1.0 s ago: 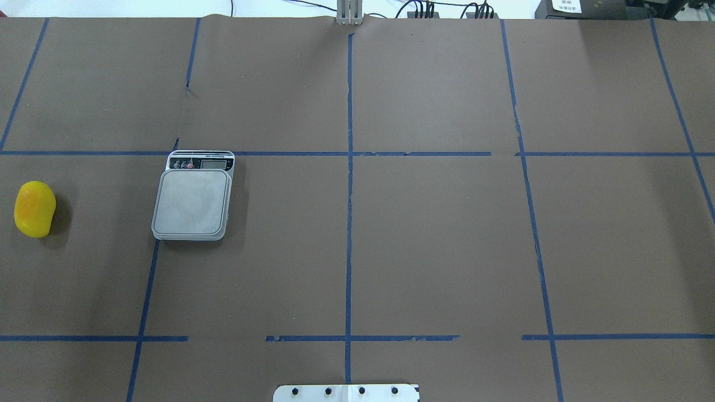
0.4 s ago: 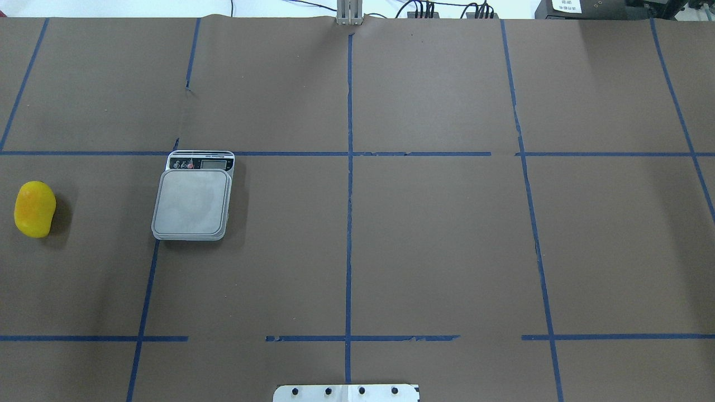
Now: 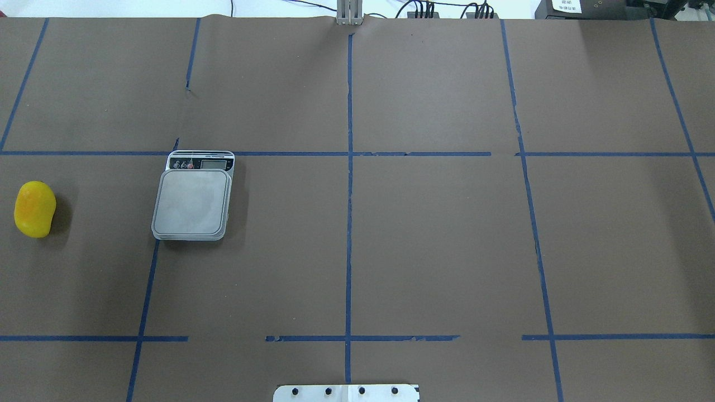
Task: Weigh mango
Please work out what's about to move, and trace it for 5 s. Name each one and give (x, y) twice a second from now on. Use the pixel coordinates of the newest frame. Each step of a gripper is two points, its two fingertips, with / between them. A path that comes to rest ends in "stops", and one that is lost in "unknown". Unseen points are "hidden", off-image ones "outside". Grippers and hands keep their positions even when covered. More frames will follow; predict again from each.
yellow mango: (35, 209) (35, 209) (35, 209) (35, 209) (35, 209) (38, 208) (34, 201) (54, 148) (149, 170) (180, 190) (182, 190)
robot's left gripper: outside outside outside/(33, 186) (16, 200)/(55, 200) (23, 205)/(62, 206) (29, 208)/(59, 209) (29, 198)/(56, 200) (39, 145)/(71, 146) (140, 170)/(169, 166) (170, 191)/(197, 188) (176, 192)/(203, 190)

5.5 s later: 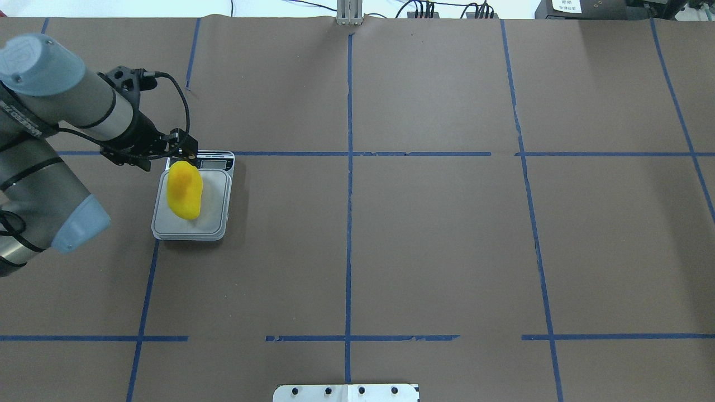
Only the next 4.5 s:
robot's left gripper: (152, 167)/(194, 163) (65, 112)/(116, 115) outside outside outside outside stops

